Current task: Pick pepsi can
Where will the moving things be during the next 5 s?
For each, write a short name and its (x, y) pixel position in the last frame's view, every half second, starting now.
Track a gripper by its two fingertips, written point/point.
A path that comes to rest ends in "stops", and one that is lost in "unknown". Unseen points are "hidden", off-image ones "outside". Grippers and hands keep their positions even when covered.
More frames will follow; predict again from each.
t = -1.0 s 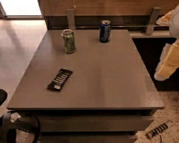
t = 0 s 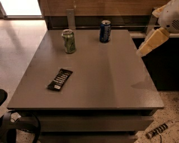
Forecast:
robot gripper: (138, 54)/(153, 13) (127, 45)/(148, 14) (121, 39)/(146, 13) (118, 36)/(143, 11) (111, 35)/(136, 13) (106, 35)/(129, 16) (102, 35)/(122, 20) (99, 34)/(117, 22) (97, 32)/(111, 23) (98, 30)/(106, 25) (97, 30)/(104, 25)

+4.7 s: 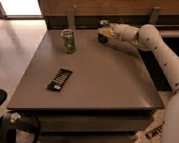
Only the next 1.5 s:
blue Pepsi can: (103, 32) (102, 32) (102, 26) (102, 20)
robot gripper: (98, 30)/(105, 25) (97, 30)/(104, 25) (96, 25)/(104, 18) (96, 19)/(104, 12)

